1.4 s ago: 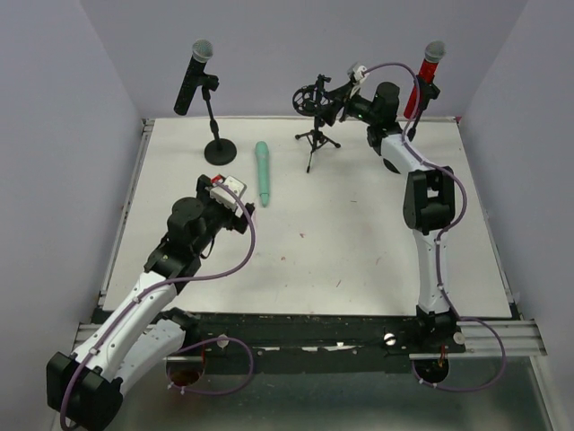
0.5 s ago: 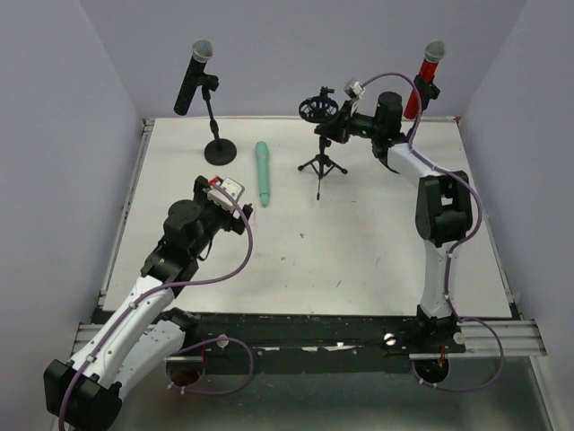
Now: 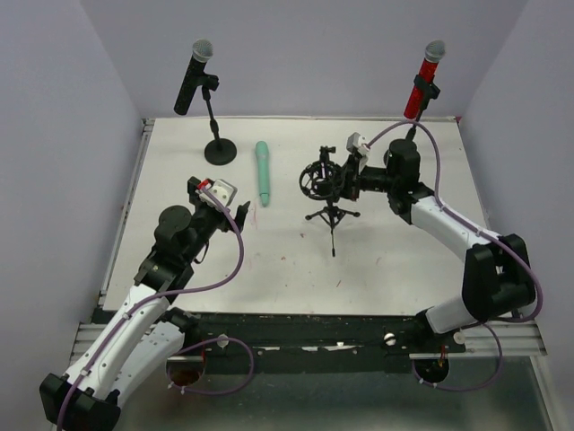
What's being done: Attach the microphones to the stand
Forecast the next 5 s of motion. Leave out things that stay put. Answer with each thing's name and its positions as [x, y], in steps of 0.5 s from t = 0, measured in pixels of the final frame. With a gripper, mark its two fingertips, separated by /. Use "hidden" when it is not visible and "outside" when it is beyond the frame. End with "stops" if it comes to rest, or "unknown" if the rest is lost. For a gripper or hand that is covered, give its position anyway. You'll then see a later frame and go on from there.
black tripod stand with shock mount: [329, 198] [333, 203] [336, 208] [340, 214] stops
mint green microphone: [263, 173] [263, 173] [263, 173] [263, 173] [263, 173] [263, 173] [264, 174] [267, 175] [265, 194] [269, 221] [269, 228]
robot's left gripper: [219, 182]/[248, 200] [218, 182]/[248, 200] [220, 183]/[250, 201] [238, 178]/[266, 189] [252, 165]/[278, 163] [253, 179]/[271, 180] [256, 183]/[272, 185] [262, 189]/[273, 190] [262, 200]/[270, 200] [258, 246]/[271, 247] [261, 235]/[273, 236]
robot's right gripper: [320, 185]/[321, 183] [326, 200]/[327, 197] [331, 213]/[336, 194] [348, 218]/[357, 192] [359, 210]/[370, 187] [366, 204]/[378, 182] [366, 205]/[377, 183] [367, 206]/[377, 183] [368, 206]/[378, 182] stops

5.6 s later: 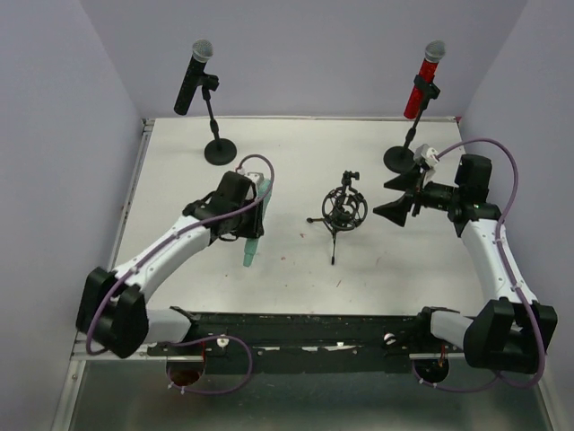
mint green microphone: [257, 222] [267, 200] [324, 180] [371, 164] [378, 167] [377, 165] [371, 154] [366, 153] [359, 165] [354, 178] [347, 203]
robot's left gripper: [254, 230]/[263, 232] [269, 210]/[276, 217] [325, 177]/[332, 185] [368, 177]/[375, 186] [373, 181]/[380, 190] [363, 173]/[379, 194] [283, 187]/[305, 213] [277, 215]/[296, 233] [293, 218]/[303, 226] [313, 216]/[318, 221] [308, 217]/[313, 223]
robot's right gripper: [374, 208]/[384, 185] [387, 187]/[395, 156] [369, 177]/[366, 149] [377, 162]/[373, 130] [375, 143]/[370, 129] [377, 137]/[371, 124] [375, 130]/[370, 115] [357, 133]/[355, 115] [350, 152]/[349, 133] [342, 172]/[341, 153] [337, 199]/[336, 181]

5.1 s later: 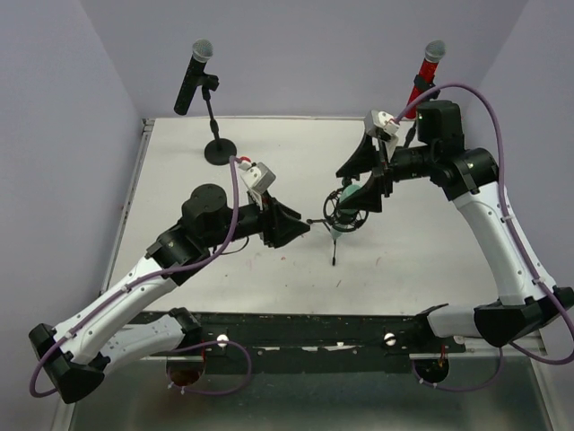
black tripod stand with shock mount: [340, 214] [340, 214] [340, 213] [339, 212] [340, 210] [340, 210] [340, 210] [340, 210] [340, 210] [345, 207] [371, 190]
mint green microphone: [345, 209] [346, 210] [347, 210] [348, 209] [348, 206] [348, 206] [348, 206] [348, 206] [348, 205] [347, 197] [365, 174]
robot's left gripper: [302, 216]/[311, 227] [270, 216]/[291, 238] [262, 235]/[282, 258] [272, 238]/[290, 260] [289, 221]/[307, 243] [297, 229]/[313, 248] [299, 233]/[312, 247] [288, 234]/[302, 248] [286, 235]/[300, 249] [282, 231]/[297, 246] [271, 231]/[287, 247]
robot's right gripper: [339, 204]/[336, 174] [362, 186]/[368, 153] [364, 211]/[366, 179] [361, 208]/[355, 178] [367, 198]/[368, 165] [371, 199]/[381, 174] [361, 209]/[362, 183] [345, 222]/[337, 198] [337, 216]/[331, 196] [331, 202]/[330, 199] [376, 170]/[378, 168]

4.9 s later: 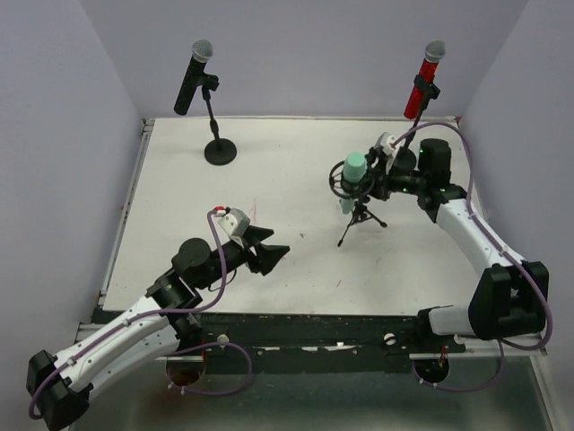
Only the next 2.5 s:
black tripod stand with shock mount: [358, 195] [425, 170] [431, 168] stops
mint green microphone: [352, 181] [421, 143] [431, 139] [425, 140] stops
robot's left gripper: [274, 231]/[289, 247] [247, 209]/[270, 234] [235, 228]/[259, 252] [232, 226]/[257, 250] [227, 225]/[253, 246] [202, 202]/[234, 210]
robot's right gripper: [354, 184]/[355, 181] [429, 157]/[432, 156] [439, 157]/[442, 156] [436, 158]/[455, 155] [439, 170]/[468, 166] [423, 186]/[448, 185]

